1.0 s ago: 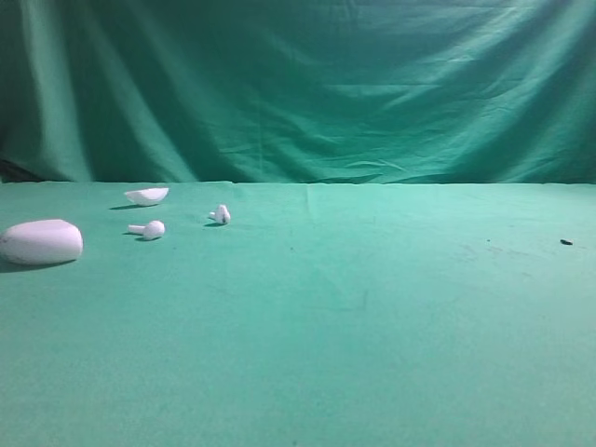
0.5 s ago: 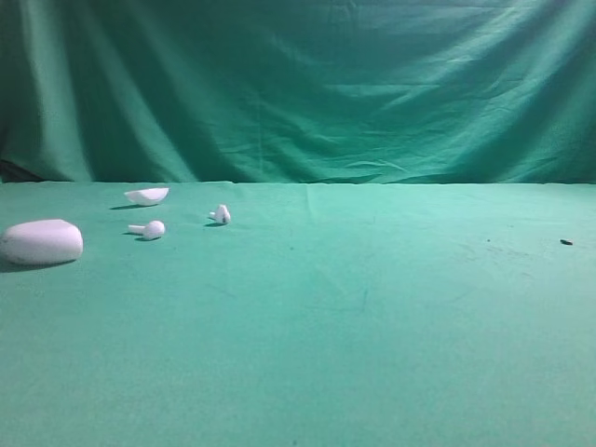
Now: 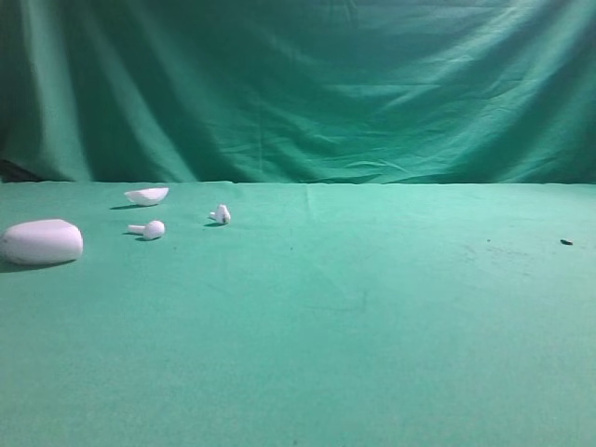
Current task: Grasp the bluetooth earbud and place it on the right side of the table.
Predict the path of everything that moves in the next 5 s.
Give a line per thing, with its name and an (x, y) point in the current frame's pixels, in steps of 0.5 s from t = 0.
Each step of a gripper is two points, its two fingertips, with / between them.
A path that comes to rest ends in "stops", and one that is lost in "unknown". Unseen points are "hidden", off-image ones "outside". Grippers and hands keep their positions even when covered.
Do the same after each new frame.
white bluetooth earbud: (220, 214) (220, 214) (220, 214) (220, 214) (220, 214) (220, 214) (220, 214) (220, 214) hidden (403, 41) (591, 132)
black robot gripper: outside outside outside outside (257, 129)/(301, 128) (229, 181)/(278, 174) (201, 220)/(251, 212) (204, 224)/(233, 220) (255, 158)/(273, 157) (407, 41)/(422, 40) (594, 135)/(594, 134)

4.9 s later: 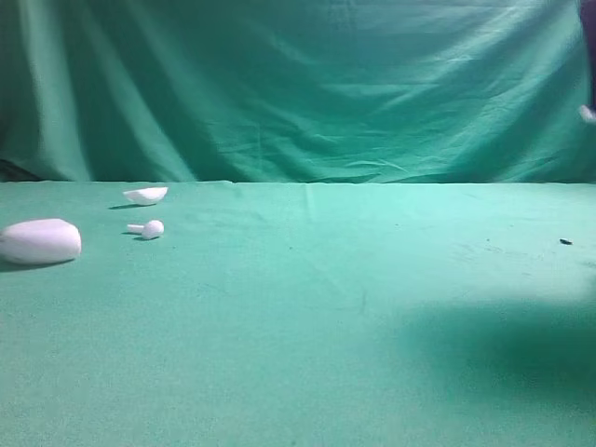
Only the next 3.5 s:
white bluetooth earbud: (590, 115) (592, 188) (593, 232) hidden (591, 238) stops
black robot gripper: (594, 116)/(594, 115) (594, 194)/(594, 193) (594, 242)/(594, 241) (590, 246)/(594, 244) outside outside outside outside

